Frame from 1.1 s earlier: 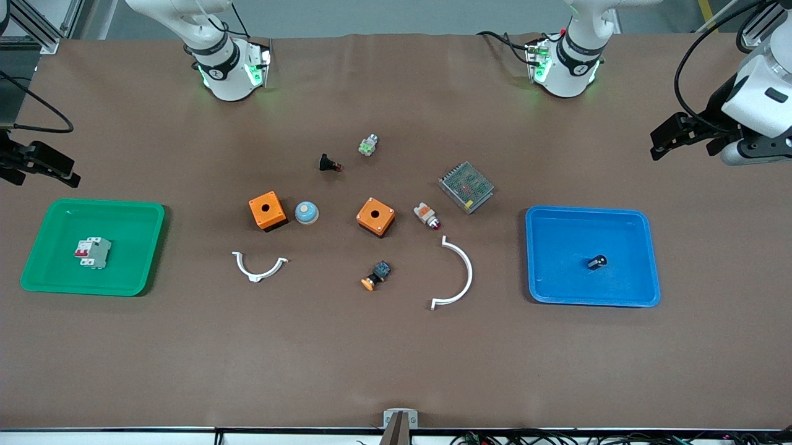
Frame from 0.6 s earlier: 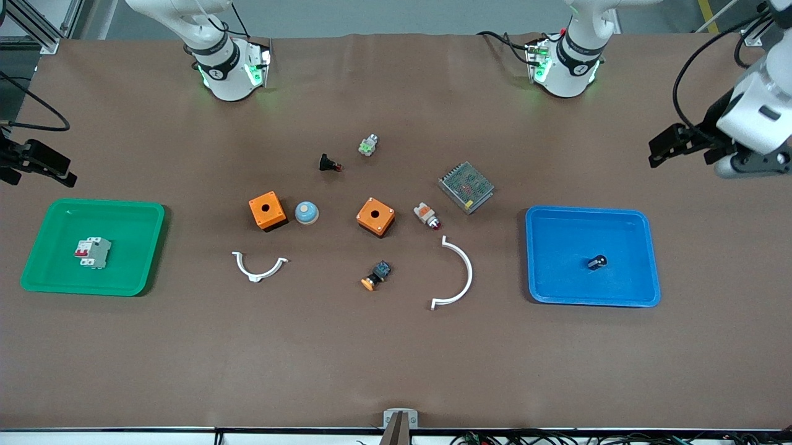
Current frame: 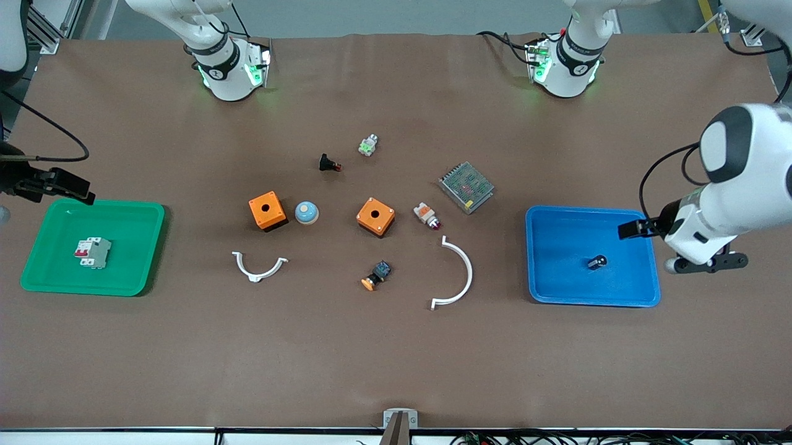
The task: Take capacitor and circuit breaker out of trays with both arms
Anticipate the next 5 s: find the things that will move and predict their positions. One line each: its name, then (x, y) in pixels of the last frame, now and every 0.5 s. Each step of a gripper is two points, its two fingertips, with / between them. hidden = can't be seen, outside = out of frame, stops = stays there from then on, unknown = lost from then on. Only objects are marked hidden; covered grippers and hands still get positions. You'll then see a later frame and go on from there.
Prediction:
black capacitor: (596, 262) (596, 262) (596, 262) (596, 262) (584, 261) (504, 255) (443, 260) hidden (445, 266) stops
white circuit breaker: (92, 252) (92, 252) (92, 252) (92, 252) (92, 252) (91, 252) (94, 250) (143, 245) (241, 246) (311, 256) (316, 260)
robot's left gripper: (621, 236)/(661, 231) (598, 260)/(630, 256) (588, 267)/(613, 264) (591, 267)/(603, 265) (588, 268)/(600, 267) (508, 264)/(521, 264) (449, 269)/(462, 268) (438, 270)/(454, 269) (459, 286)/(495, 281) (569, 267)/(612, 256) (652, 205)/(703, 197)
robot's right gripper: (43, 198)/(91, 201) (19, 230)/(62, 234) (21, 253)/(60, 252) (51, 263)/(87, 262) (68, 255)/(97, 254) (79, 250)/(93, 250) (68, 247)/(82, 246) (115, 243)/(131, 243) (229, 243)/(244, 244) (311, 250)/(325, 252) (304, 255)/(318, 257)

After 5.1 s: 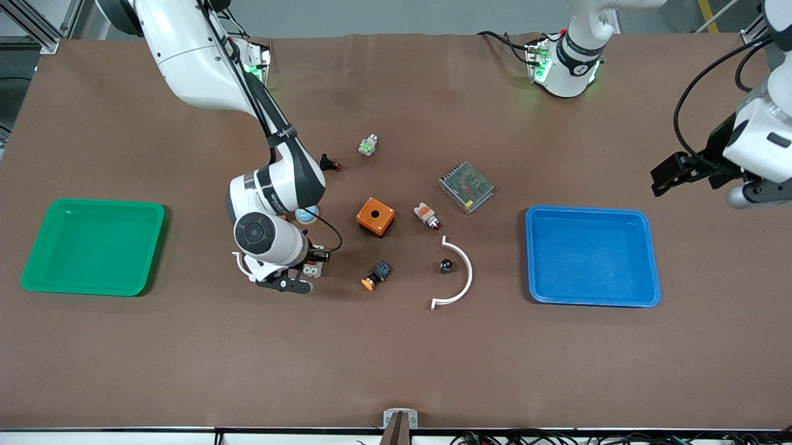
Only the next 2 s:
robot's left gripper: (657, 192)/(709, 185) (669, 161)/(722, 155) (650, 152)/(703, 148) stops
robot's right gripper: (303, 254)/(321, 257) (274, 220)/(311, 225) (164, 167)/(206, 171) (75, 172)/(120, 176) (45, 171)/(94, 173)

